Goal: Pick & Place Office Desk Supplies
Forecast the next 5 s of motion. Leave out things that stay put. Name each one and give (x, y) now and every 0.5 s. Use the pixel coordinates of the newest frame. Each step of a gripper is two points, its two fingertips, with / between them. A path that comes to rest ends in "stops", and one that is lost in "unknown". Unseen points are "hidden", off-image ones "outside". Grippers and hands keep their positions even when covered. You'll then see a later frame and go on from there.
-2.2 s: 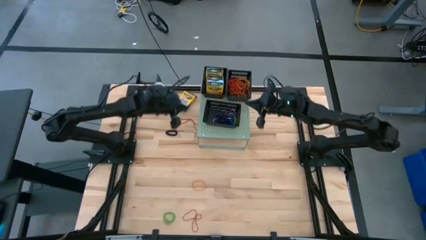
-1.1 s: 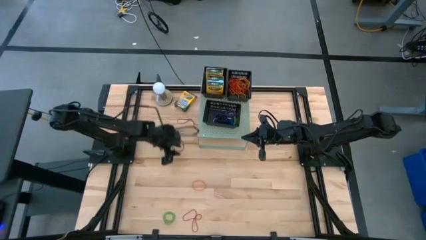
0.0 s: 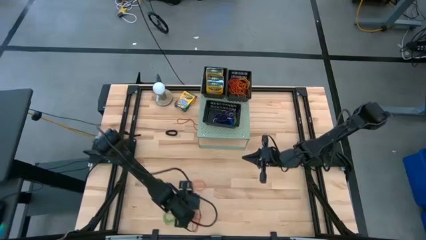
red rubber band: (193, 219) hidden (195, 218) (208, 201) (220, 179) (222, 171) (221, 162) (230, 122) (236, 85) stops
robot's left gripper: (193, 201)/(192, 210) (195, 211)/(195, 214) (198, 201)/(198, 201) (218, 189)/(218, 189) (225, 170)/(225, 170) (224, 164)/(224, 164) (201, 145)/(202, 152) (191, 143)/(192, 148) (191, 143)/(193, 148) (191, 140)/(192, 146) (187, 134)/(188, 138)
robot's right gripper: (242, 157)/(242, 157) (243, 163)/(243, 163) (244, 168)/(244, 168) (235, 179)/(235, 175) (222, 179)/(223, 170) (219, 167)/(220, 166) (218, 164)/(218, 164) (228, 112)/(228, 112) (237, 72)/(238, 72) (234, 76)/(240, 73) (242, 98)/(243, 95)

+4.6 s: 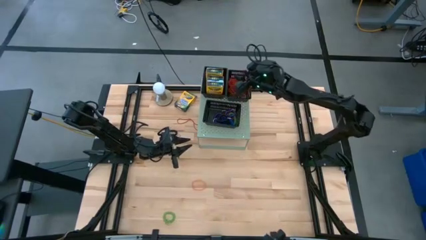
black hair tie: (172, 133) (172, 133) (172, 133) (172, 133) (173, 133) (180, 146) (188, 160) (196, 170) (202, 174) (205, 173) (211, 150)
robot's left gripper: (191, 140)/(192, 145) (184, 135)/(185, 138) (170, 136)/(173, 141) (172, 130)/(175, 137) (173, 131)/(175, 137) (176, 142)/(176, 143) (185, 163)/(185, 164) (193, 171)/(193, 171) (200, 176)/(200, 177) (201, 176)/(200, 178) (190, 152)/(190, 159)
robot's right gripper: (235, 76)/(242, 72) (241, 107)/(241, 107) (242, 138)/(242, 138) (242, 147)/(242, 146) (242, 147)/(242, 146) (242, 148)/(242, 147) (236, 155)/(237, 154) (215, 175)/(216, 167) (208, 179)/(206, 172) (205, 175)/(205, 174) (215, 157)/(215, 156)

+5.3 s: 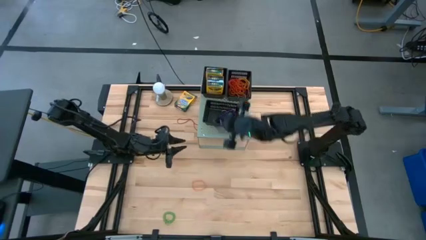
orange rubber band: (199, 185) (199, 185) (199, 185) (199, 185) (199, 185) (199, 185) (204, 183) (214, 180) (217, 179) (224, 177) (235, 140)
robot's left gripper: (186, 141)/(187, 147) (186, 143)/(187, 148) (186, 145)/(187, 150) (188, 157)/(188, 162) (193, 178)/(193, 183) (196, 184)/(196, 194) (196, 187)/(196, 187) (212, 181)/(212, 181) (214, 181)/(214, 182) (208, 169)/(207, 174) (193, 143)/(193, 147)
robot's right gripper: (220, 122)/(221, 121) (223, 110)/(225, 107) (223, 114)/(226, 106) (234, 149)/(234, 148) (237, 163)/(238, 162) (238, 162)/(238, 161) (238, 162)/(238, 162) (226, 181)/(226, 174) (216, 184)/(216, 177) (221, 176)/(221, 176) (237, 126)/(237, 126)

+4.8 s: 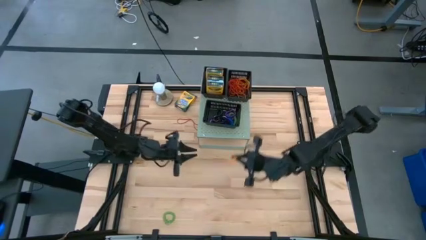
orange rubber band: (234, 158) (236, 112) (237, 85) (236, 87) (236, 87) (236, 87) (236, 87) (236, 87) (236, 87) hidden hidden
yellow battery pack: (186, 101) (186, 101) (186, 101) (186, 101) (186, 101) (186, 101) (187, 101) (182, 111) (176, 114) (178, 95) (189, 83)
robot's left gripper: (198, 152)/(198, 156) (191, 138)/(192, 141) (191, 137)/(192, 141) (189, 122)/(190, 124) (183, 107)/(187, 111) (183, 105)/(187, 109) (185, 108)/(185, 109) (180, 116)/(180, 116) (173, 125)/(173, 125) (175, 108)/(175, 108) (184, 94)/(184, 94)
robot's right gripper: (230, 159)/(230, 159) (241, 85)/(241, 85) (237, 78)/(240, 76) (242, 72)/(247, 68) (244, 72)/(244, 72) (243, 72)/(244, 71) (243, 72)/(244, 71) (241, 77)/(242, 76) (237, 95)/(238, 94) (209, 92)/(212, 88) (206, 79)/(209, 75)

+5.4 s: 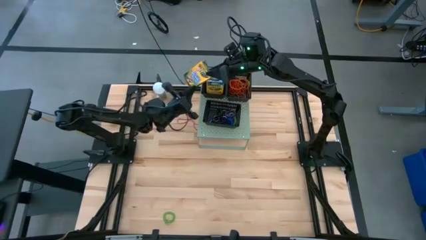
yellow battery pack: (198, 74) (199, 73) (200, 72) (211, 56) (220, 56) (221, 61) (220, 66) (219, 67) stops
robot's left gripper: (195, 87)/(195, 87) (198, 86)/(198, 86) (197, 84)/(197, 84) (191, 83)/(195, 89) (192, 85)/(195, 92) (194, 87)/(196, 94) (194, 87)/(196, 94) (194, 87)/(197, 94) (202, 118)/(202, 118) (193, 151)/(193, 152) (178, 192)/(177, 194)
robot's right gripper: (206, 74)/(210, 71) (208, 72)/(213, 68) (205, 73)/(207, 71) (213, 59)/(214, 57) (225, 54)/(226, 52) (225, 59)/(226, 57) (221, 66)/(223, 61) (219, 66)/(221, 60) (229, 90)/(229, 90) (247, 118)/(247, 118) (246, 142)/(246, 142)

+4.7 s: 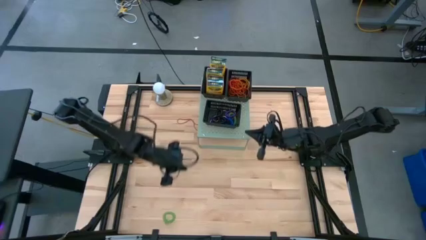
green hair tie: (169, 217) (169, 217) hidden hidden hidden (218, 111) (215, 114) stops
robot's left gripper: (187, 166)/(187, 167) (172, 200)/(172, 205) (170, 208)/(169, 215) (176, 203)/(176, 204) (201, 128)/(201, 129) (216, 106)/(216, 107) (216, 101)/(218, 107) (192, 110)/(193, 110) (181, 113)/(181, 114) (188, 114)/(191, 120) (189, 119)/(189, 119)
robot's right gripper: (245, 130)/(245, 129) (247, 147)/(247, 146) (249, 150)/(249, 149) (249, 150)/(249, 149) (248, 151)/(248, 150) (248, 151)/(248, 150) (248, 151)/(248, 150) (248, 151)/(248, 150) (247, 147)/(248, 147) stops

